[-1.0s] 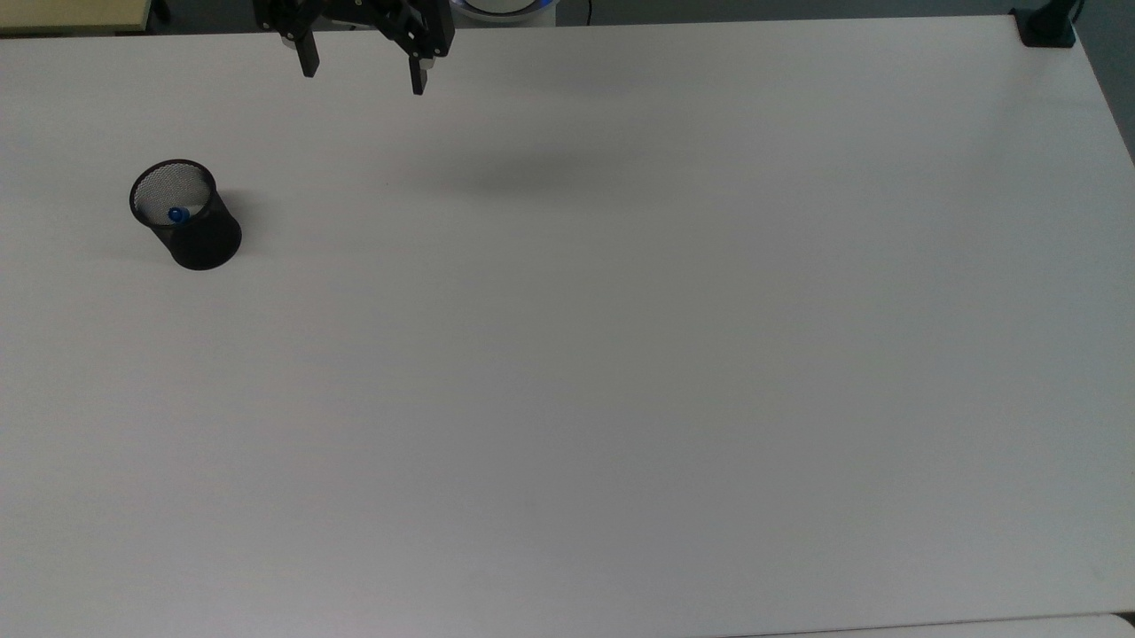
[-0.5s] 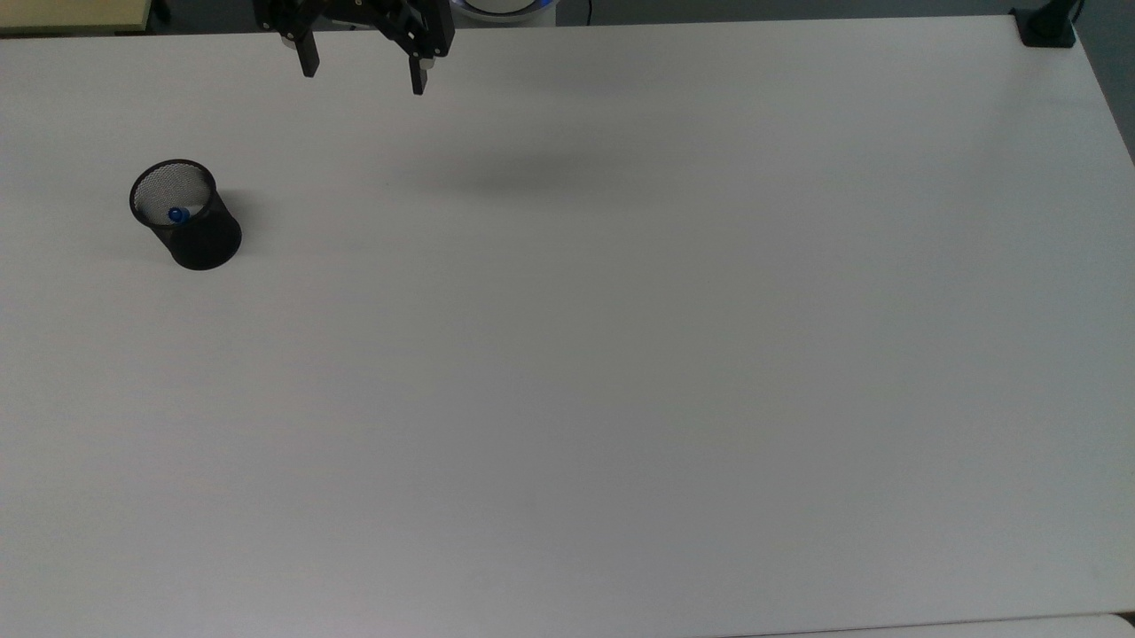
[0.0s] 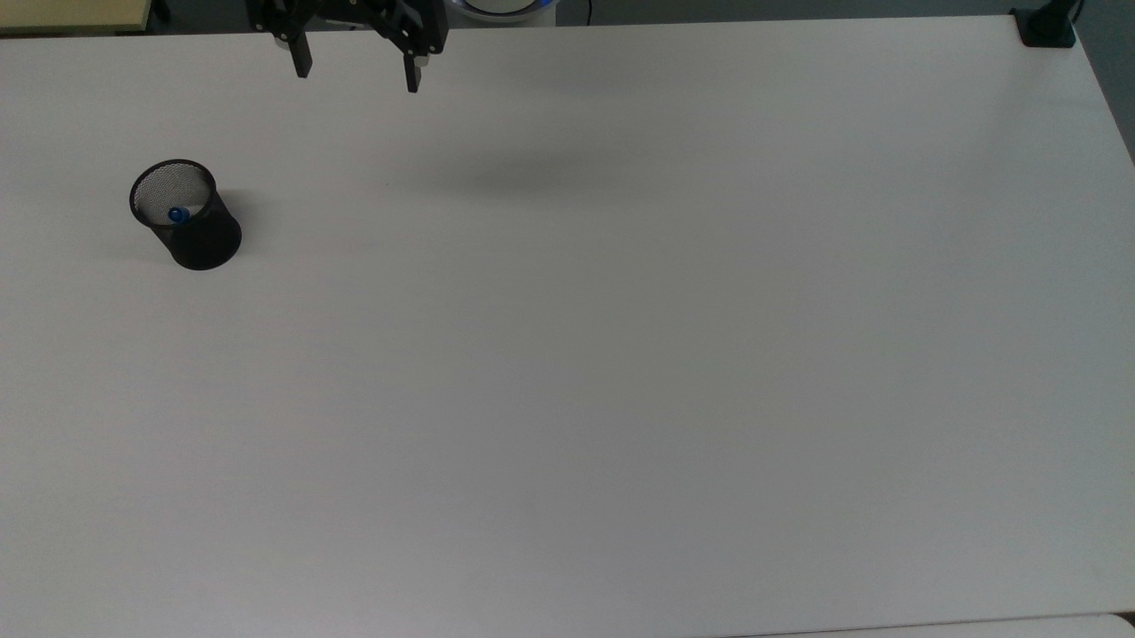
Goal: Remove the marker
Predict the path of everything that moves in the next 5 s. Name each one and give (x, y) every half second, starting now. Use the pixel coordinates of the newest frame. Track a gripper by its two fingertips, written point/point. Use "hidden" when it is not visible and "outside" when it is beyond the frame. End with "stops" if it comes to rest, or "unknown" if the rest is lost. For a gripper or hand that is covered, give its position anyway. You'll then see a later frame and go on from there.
blue and white marker: (193, 223) (193, 223) (193, 223) (193, 223) (192, 223) (188, 221) (163, 178) (193, 100) (330, 132) (379, 200) (392, 231)
gripper: (307, 73)/(408, 87) (188, 68)/(292, 69) (110, 136)/(210, 147) (119, 184)/(209, 195) (148, 216)/(201, 223) (166, 221)/(182, 223) (124, 184)/(142, 187) (147, 75)/(165, 77) (322, 148)/(338, 148) (365, 236)/(379, 237) (381, 274)/(398, 276)

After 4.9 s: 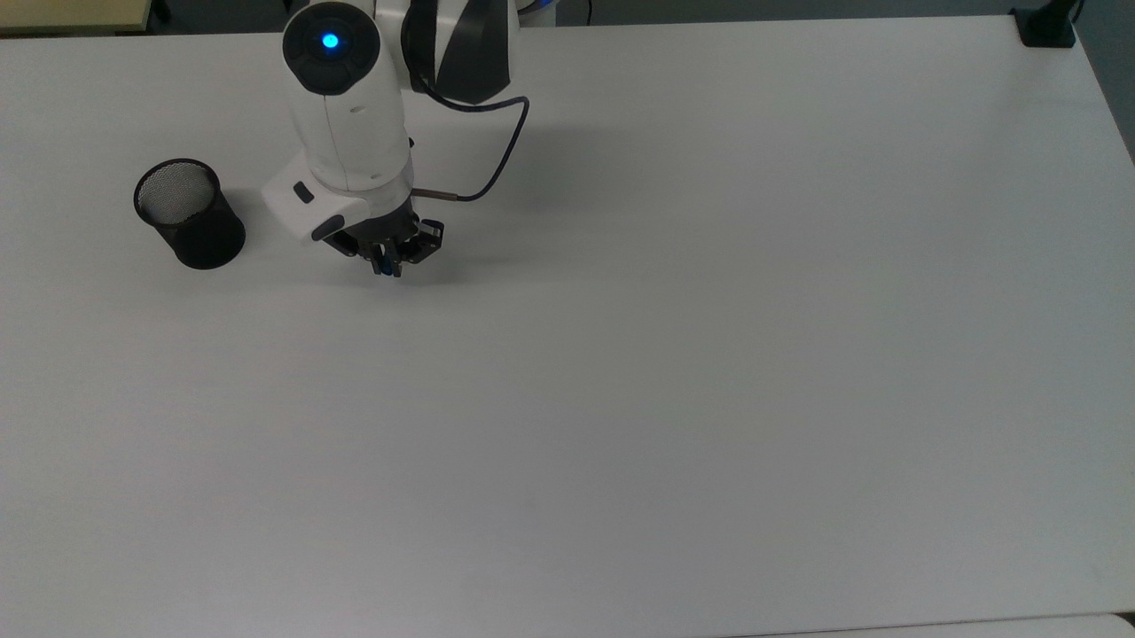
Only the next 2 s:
blue and white marker: (392, 227) (390, 243) stops
gripper: (380, 268)/(394, 270) (362, 274)/(420, 283) (342, 234)/(423, 248) (314, 62)/(409, 79) outside

